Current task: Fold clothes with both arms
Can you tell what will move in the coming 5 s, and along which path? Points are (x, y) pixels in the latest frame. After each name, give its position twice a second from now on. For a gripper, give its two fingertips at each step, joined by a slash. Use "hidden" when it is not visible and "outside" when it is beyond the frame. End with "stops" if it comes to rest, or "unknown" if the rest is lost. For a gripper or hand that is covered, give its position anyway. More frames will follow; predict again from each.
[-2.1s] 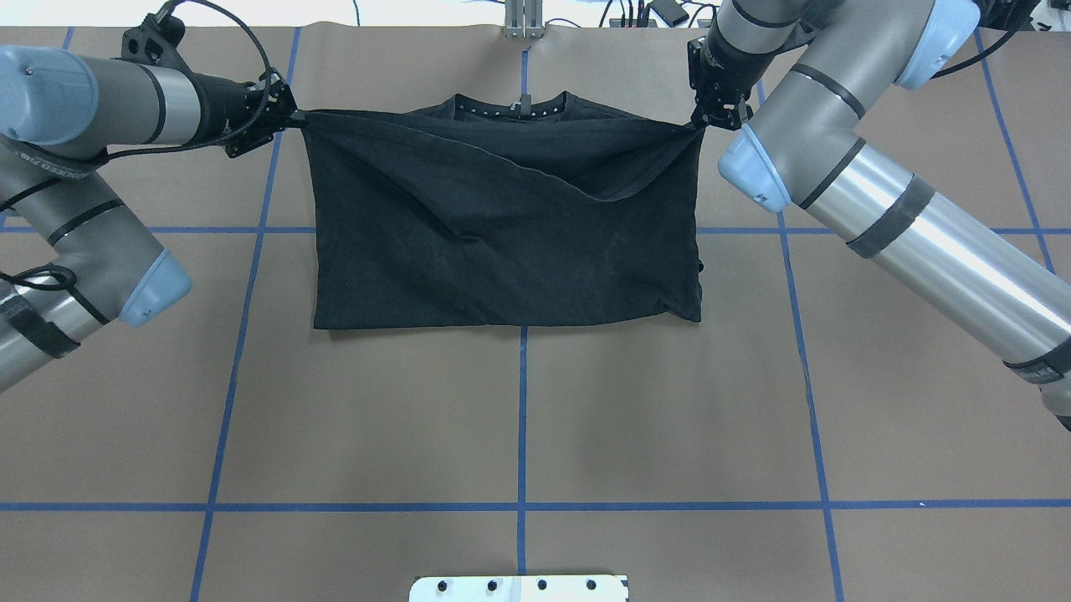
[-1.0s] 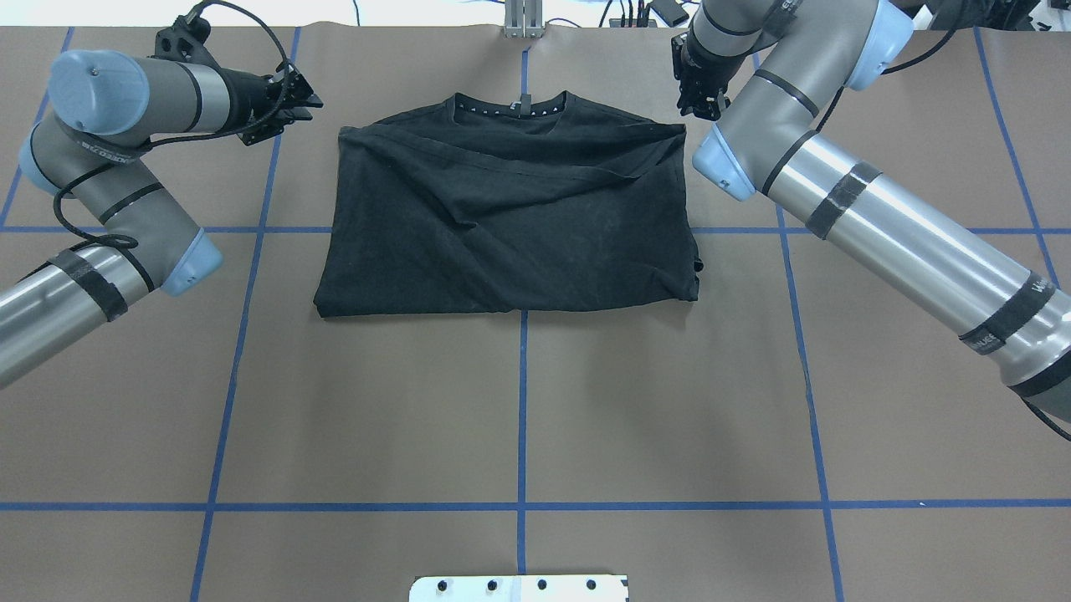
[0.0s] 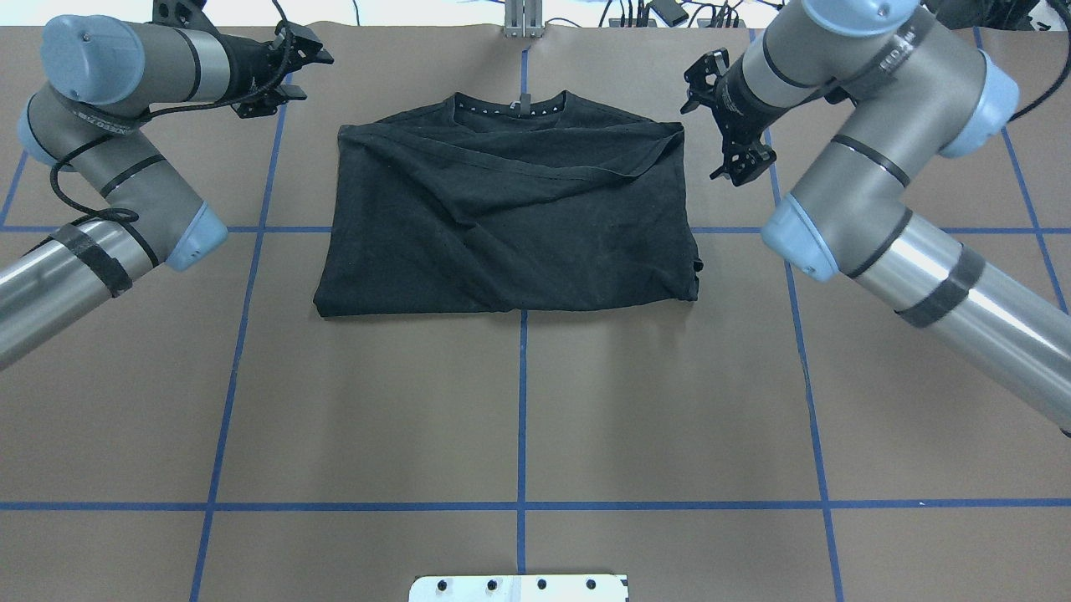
black t-shirt: (510, 209) (510, 209) (510, 209) (510, 209) (510, 209) (520, 218) (556, 271) (583, 349) (586, 357) stops
robot's left gripper: (305, 92)/(330, 59) (308, 86)/(333, 52) (310, 83)/(335, 49) (309, 82)/(334, 48) (308, 77)/(332, 43) (306, 77)/(330, 43) (307, 77)/(331, 43) (311, 79)/(336, 44) (331, 124)/(358, 87) (344, 240)/(370, 211) (355, 292)/(379, 271)
robot's right gripper: (686, 120)/(714, 179) (673, 238)/(703, 296) (669, 272)/(702, 326) (673, 278)/(703, 325) (680, 277)/(701, 310) (701, 279)/(702, 281) (755, 361)/(756, 363) (694, 529)/(698, 534) (676, 409)/(721, 468) (665, 171)/(708, 229) (652, 117)/(696, 169)

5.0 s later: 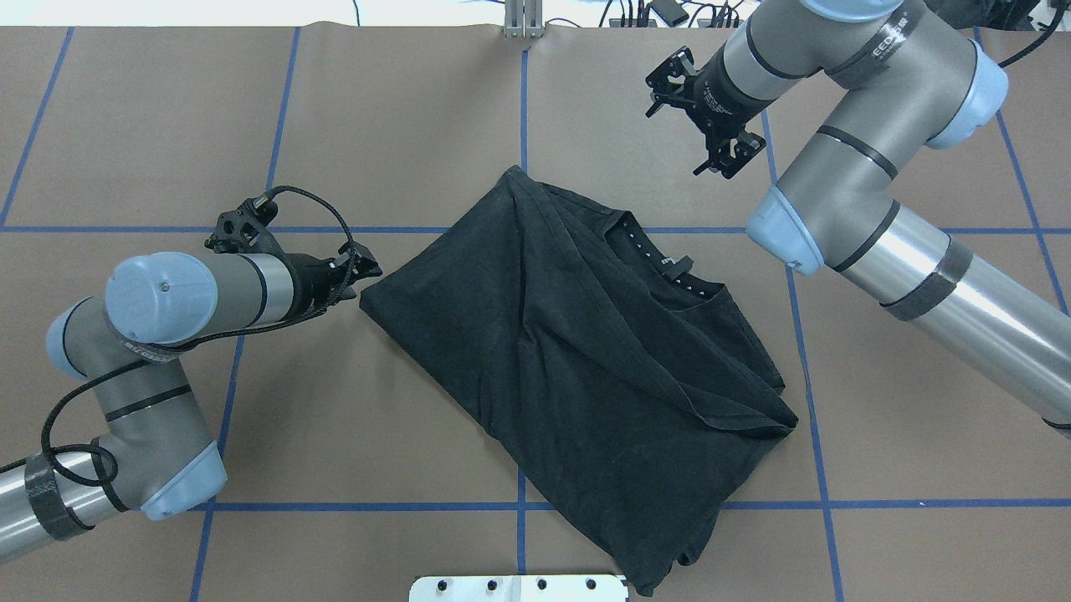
black t-shirt: (589, 365) (589, 365) (589, 365) (589, 365) (585, 360) (553, 327) (538, 306) (522, 284) (506, 263) stops
robot's left gripper: (354, 291)/(379, 269) (367, 303)/(389, 287) (364, 306)/(384, 291) (369, 305)/(379, 298) (371, 289)/(372, 289) (369, 179)/(369, 179) (415, 79)/(415, 79) (419, 43)/(435, 35) (345, 65)/(393, 42) (256, 110)/(305, 92) (250, 115)/(299, 97)
robot's right gripper: (652, 117)/(696, 169) (655, 118)/(699, 168) (658, 125)/(701, 174) (665, 133)/(708, 181) (674, 141)/(716, 188) (675, 142)/(716, 189) (673, 142)/(715, 188) (651, 143)/(694, 190) (550, 191)/(597, 235) (506, 289)/(560, 320) (511, 316)/(563, 334)

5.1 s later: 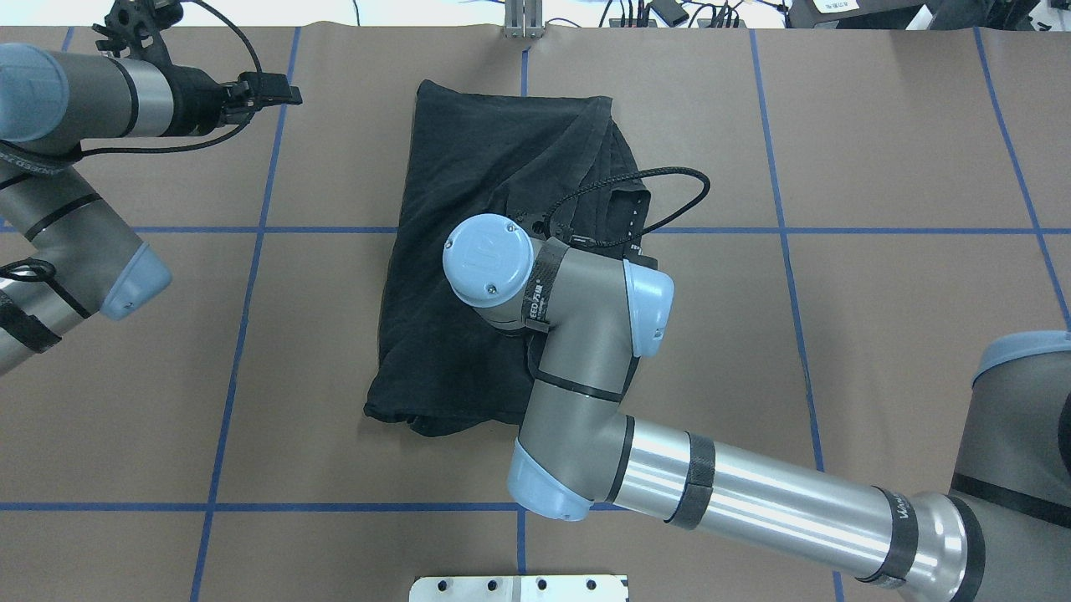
robot's left gripper: (250, 115)/(299, 97) (250, 116)/(299, 98) (251, 116)/(300, 98) (251, 118)/(300, 99) (253, 117)/(302, 97) (255, 115)/(303, 94) (260, 114)/(309, 89) (270, 117)/(318, 88) (282, 129)/(331, 98) stops
robot's right gripper: (506, 319)/(555, 336) (508, 321)/(541, 333) (517, 326)/(545, 336) (532, 328)/(532, 328) (598, 331)/(598, 331) (614, 334)/(623, 337) (582, 316)/(636, 347) (559, 328)/(589, 384) (563, 348)/(581, 402) (570, 358)/(588, 410) (573, 366)/(593, 418)

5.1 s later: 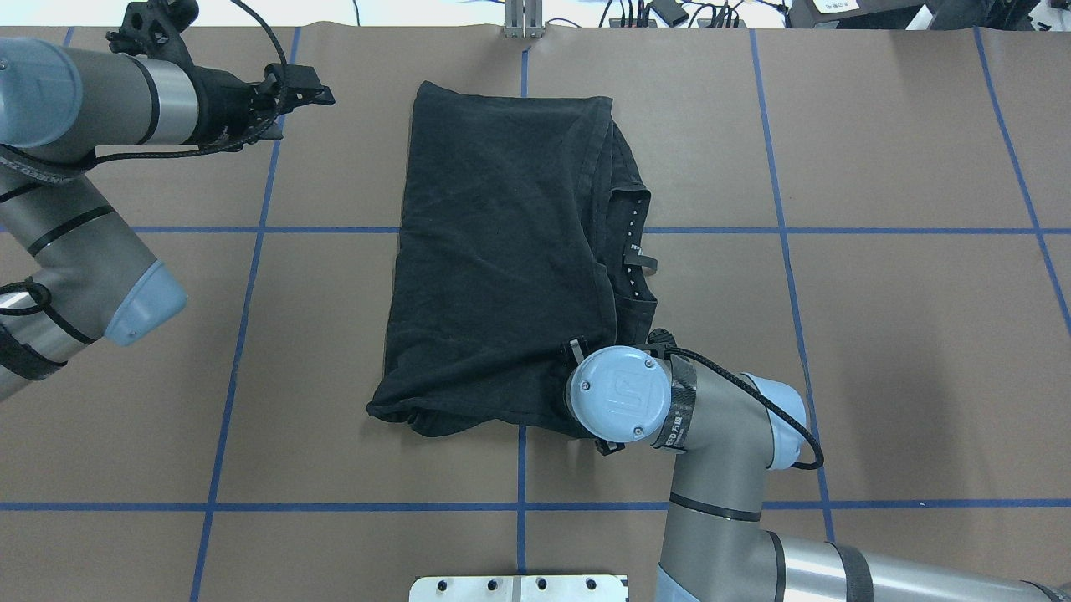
black t-shirt: (510, 263) (510, 263) (510, 263) (510, 263) (510, 263) (510, 265) (520, 275) (527, 284) stops
robot's left gripper: (282, 130)/(330, 98) (282, 130)/(330, 97) (280, 131)/(328, 98) (276, 134)/(324, 100) (276, 134)/(323, 100) (278, 135)/(325, 100) (313, 164)/(356, 122) (364, 267)/(397, 218) (381, 387)/(410, 340) (385, 437)/(414, 393) (392, 456)/(420, 417)
robot's right gripper: (574, 369)/(593, 421) (576, 379)/(596, 430) (579, 386)/(594, 422) (580, 382)/(592, 413) (584, 394)/(586, 399) (581, 397)/(583, 400) (603, 403)/(605, 406) (617, 404)/(619, 408) stops

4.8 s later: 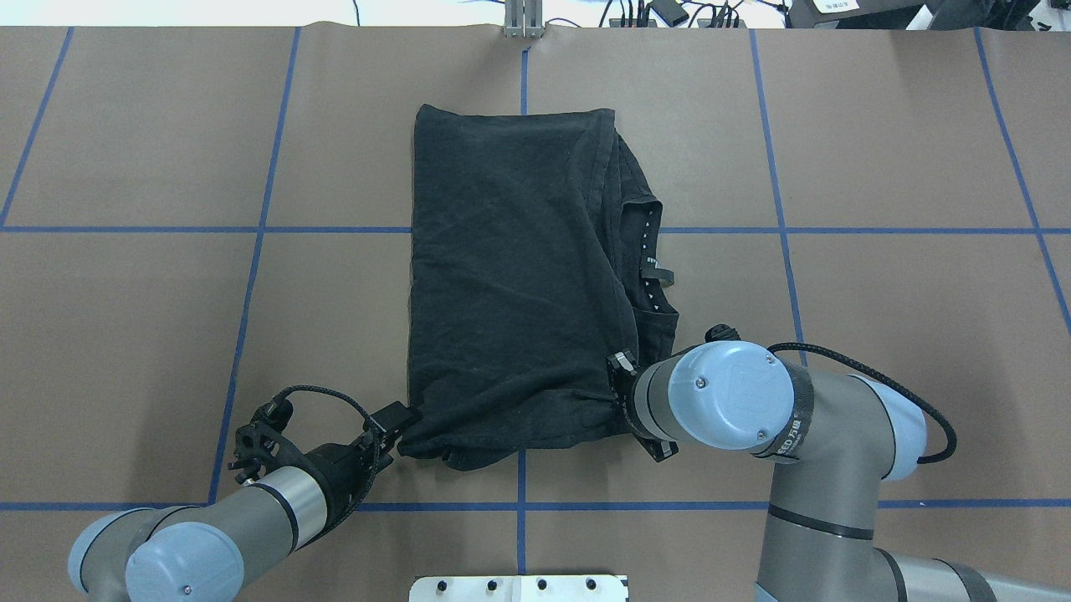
black t-shirt: (527, 284) (527, 285) (529, 286) (529, 295) (529, 293) (530, 279) (530, 261) (527, 243) (525, 230) stops
robot's left gripper: (391, 451)/(419, 410) (401, 459)/(426, 424) (410, 450)/(423, 431) (420, 440)/(420, 438) (418, 445)/(418, 443) (427, 385)/(428, 384) (434, 245)/(435, 244) (419, 167)/(420, 166) (417, 127)/(418, 125) (408, 84)/(431, 47) (406, 78)/(441, 29)
robot's right gripper: (620, 405)/(621, 409) (620, 406)/(622, 409) (623, 407)/(625, 410) (622, 407)/(624, 411) (627, 426)/(629, 429) (621, 369)/(623, 373) (596, 259)/(597, 263) (593, 205)/(594, 208) (599, 170)/(600, 173) (612, 87)/(624, 125) (561, 106)/(582, 160)

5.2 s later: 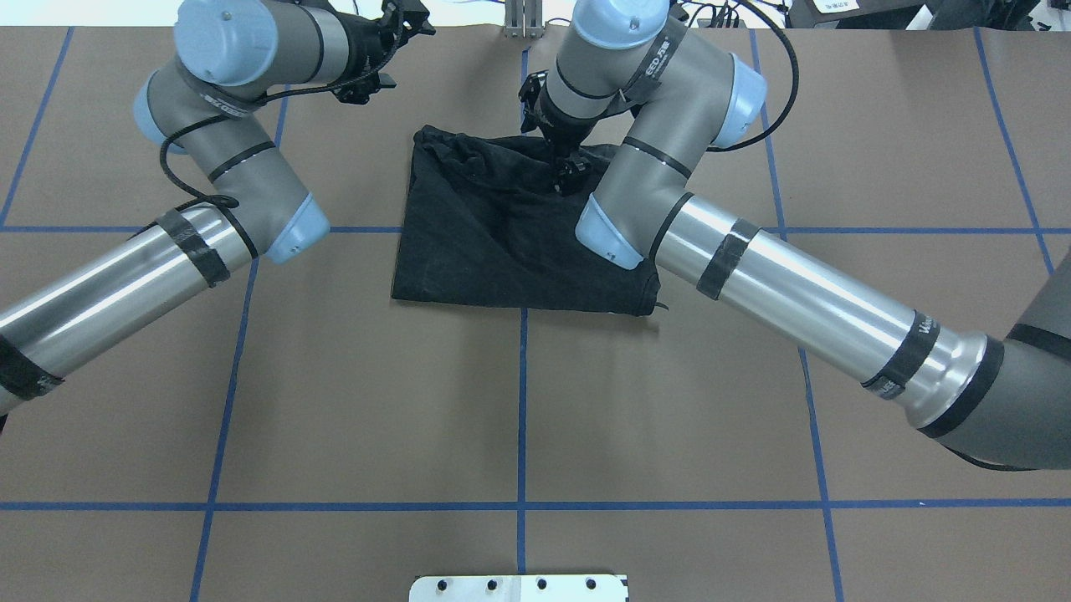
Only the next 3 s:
robot's left gripper: (389, 79)/(426, 31) (315, 74)/(351, 25) (306, 71)/(342, 20) stops
robot's right gripper: (527, 137)/(551, 191) (506, 178)/(537, 227) (512, 171)/(549, 214) (500, 157)/(534, 198) (504, 206)/(505, 207) (518, 202)/(518, 202) (551, 165)/(551, 165)

